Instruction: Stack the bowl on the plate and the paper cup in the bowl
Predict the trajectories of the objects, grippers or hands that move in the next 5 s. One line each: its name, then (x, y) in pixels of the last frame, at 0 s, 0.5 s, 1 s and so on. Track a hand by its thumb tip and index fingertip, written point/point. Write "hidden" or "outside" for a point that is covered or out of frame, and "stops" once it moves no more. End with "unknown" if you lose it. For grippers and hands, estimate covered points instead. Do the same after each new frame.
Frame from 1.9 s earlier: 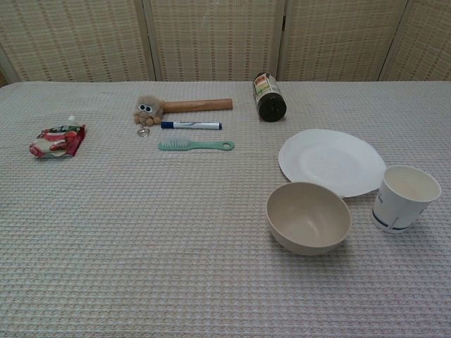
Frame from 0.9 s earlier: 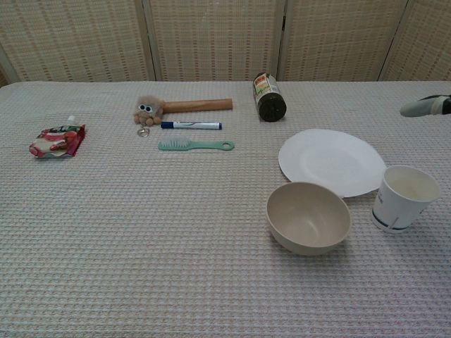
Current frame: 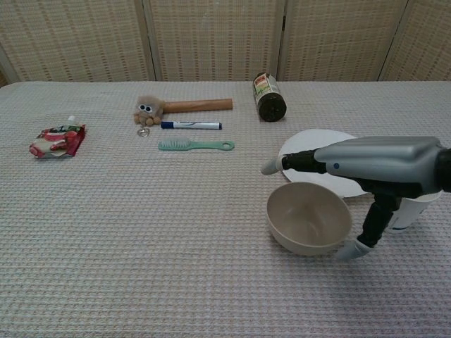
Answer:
beige bowl: (309, 218) (309, 218) (309, 218) (307, 209) (309, 172) (334, 127) (345, 131) (342, 143) (342, 148) stops
five-fingered robot hand: (336, 258)/(261, 171) (321, 257)/(255, 176) (309, 260)/(249, 183) (303, 246)/(248, 171) (300, 204)/(254, 130) (320, 150)/(288, 85) (330, 150)/(304, 92) (326, 162)/(303, 105) (328, 168)/(303, 111) (334, 169)/(304, 115) (340, 161)/(308, 104)

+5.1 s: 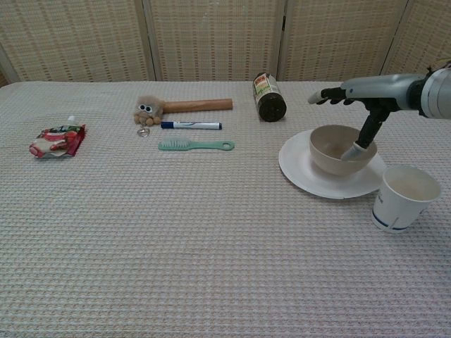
white paper cup: (405, 199) (405, 199) (405, 199) (405, 199) (406, 199) (404, 196) (385, 133) (364, 118) (354, 127) (348, 135) (346, 139)
five-fingered robot hand: (341, 159)/(309, 101) (371, 134)/(319, 66) (450, 177)/(363, 108) (443, 206)/(365, 142) (437, 216)/(381, 177) (419, 206)/(383, 175) (405, 141)/(371, 111) (375, 123)/(354, 95) (363, 133)/(346, 107) (362, 137)/(341, 105) (372, 132)/(337, 84)

